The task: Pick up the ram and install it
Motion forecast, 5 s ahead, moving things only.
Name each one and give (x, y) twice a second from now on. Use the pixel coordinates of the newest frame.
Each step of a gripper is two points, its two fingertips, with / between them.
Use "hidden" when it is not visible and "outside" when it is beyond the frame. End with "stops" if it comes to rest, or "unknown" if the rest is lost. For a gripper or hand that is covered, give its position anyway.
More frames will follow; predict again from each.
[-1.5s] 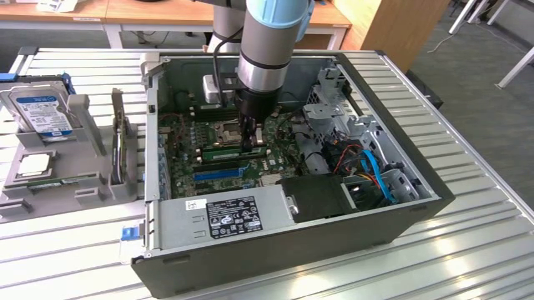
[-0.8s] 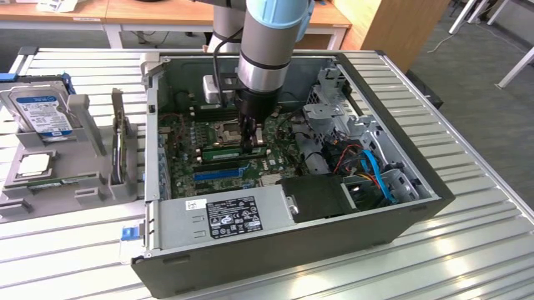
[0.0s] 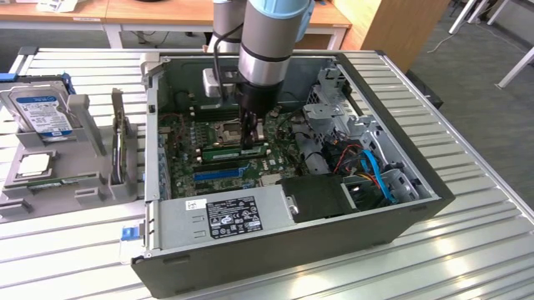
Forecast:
gripper: (245, 146)/(246, 149) (245, 140)/(246, 144) (246, 134)/(247, 138) (247, 128)/(248, 132) (248, 122)/(249, 125) (249, 116)/(250, 119) (250, 109)/(251, 112) (251, 103)/(252, 106) stops

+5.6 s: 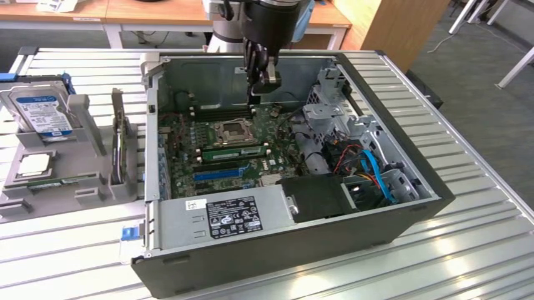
gripper: (251, 101)/(252, 104) (252, 102)/(252, 102) (252, 102)/(252, 102) (256, 102)/(256, 102) (261, 102)/(261, 102) (267, 102)/(267, 102) (268, 102)/(268, 102) (268, 103)/(268, 103) (268, 106)/(268, 106) (267, 109)/(267, 109) (266, 111)/(266, 111)

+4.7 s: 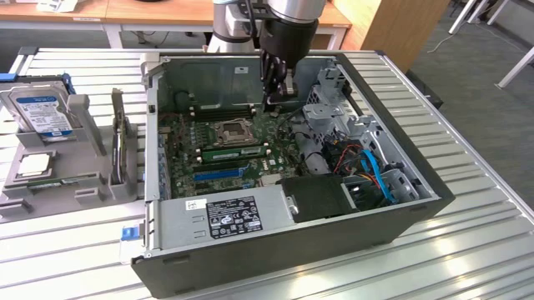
gripper: (267, 110)/(267, 110) (266, 112)/(266, 113) (266, 115)/(266, 115) (265, 117)/(265, 117) (265, 119)/(265, 119) (264, 121)/(265, 121) (264, 122)/(264, 123) (264, 125)/(264, 125) (263, 127)/(263, 127) (263, 130)/(263, 130) (262, 132)/(262, 132)

